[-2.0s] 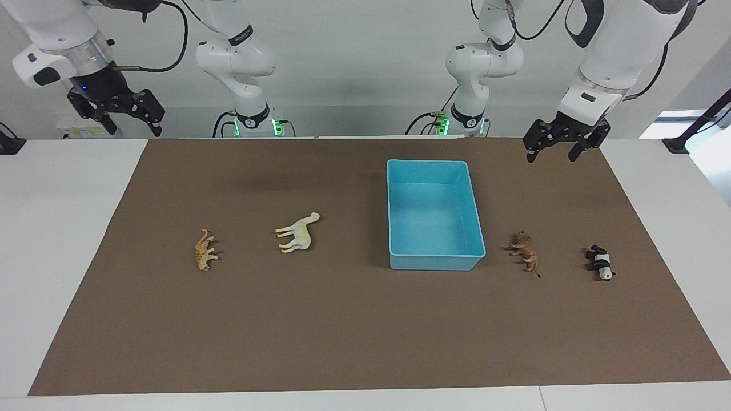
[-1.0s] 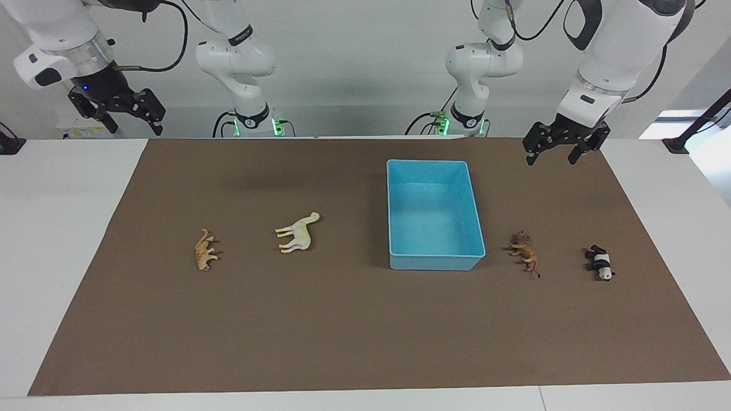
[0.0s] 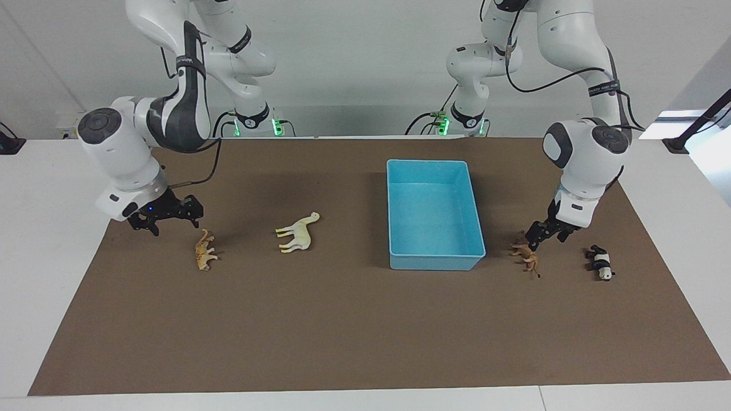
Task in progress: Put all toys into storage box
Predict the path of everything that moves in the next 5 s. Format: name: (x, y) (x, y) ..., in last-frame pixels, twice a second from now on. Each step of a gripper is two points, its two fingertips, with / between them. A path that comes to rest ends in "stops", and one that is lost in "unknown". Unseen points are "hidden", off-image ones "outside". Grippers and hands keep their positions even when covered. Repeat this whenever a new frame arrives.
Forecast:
orange toy tiger: (204, 250) (204, 250) (204, 250) (204, 250) (210, 255) (209, 254) (281, 210) (385, 181) (429, 190) (421, 203) (412, 201)
brown toy lion: (525, 252) (525, 253) (524, 255) (536, 234) (455, 218) (439, 236) stops
robot's left gripper: (534, 248)/(561, 240) (519, 260)/(543, 251) (514, 262)/(530, 256) (527, 242)/(545, 236) (442, 221)/(461, 215) (451, 216)/(481, 208) (533, 217)/(569, 219) (580, 243)/(616, 248) (587, 260)/(622, 264) (584, 261)/(618, 265) (588, 261)/(608, 263)
robot's right gripper: (158, 233)/(195, 226) (176, 257)/(211, 247) (184, 264)/(217, 254) (187, 263)/(218, 254) (208, 262)/(217, 259) (206, 260)/(215, 257) (284, 204)/(295, 204) (393, 181)/(403, 182) (426, 197)/(435, 198) (416, 193)/(440, 195) (364, 190)/(401, 197)

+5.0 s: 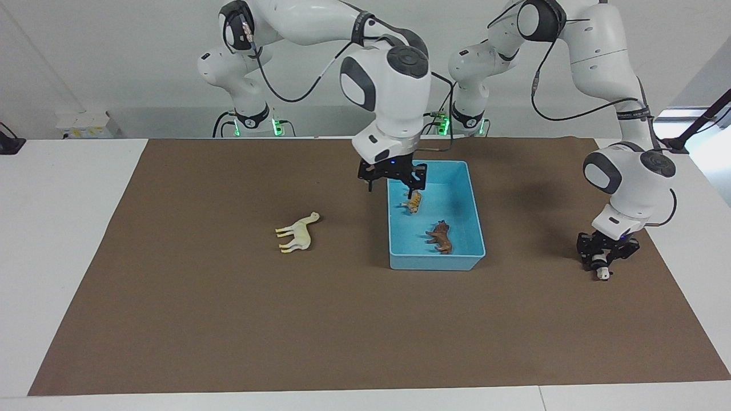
cream toy llama: (298, 233) (298, 233) (298, 233) (298, 234) (311, 226) (365, 192) (409, 179) (421, 201) (427, 216) stops
black and white toy panda: (600, 264) (566, 243) (497, 221) (435, 212) (438, 200) stops
robot's left gripper: (587, 261)/(608, 263) (586, 252)/(606, 253) (460, 214)/(479, 211) (430, 207)/(459, 202) (454, 197)/(487, 190) (524, 147)/(560, 139) (537, 149)/(571, 142) (535, 149)/(571, 144) (535, 151)/(571, 146) stops
robot's right gripper: (369, 190)/(405, 197) (309, 223)/(344, 226) (282, 236)/(315, 235) (286, 242)/(316, 240) (292, 242)/(307, 242) (322, 213)/(339, 213) (413, 188)/(430, 189) (421, 208)/(438, 209) (407, 199)/(439, 203) (300, 207)/(343, 211) (173, 230)/(218, 229)

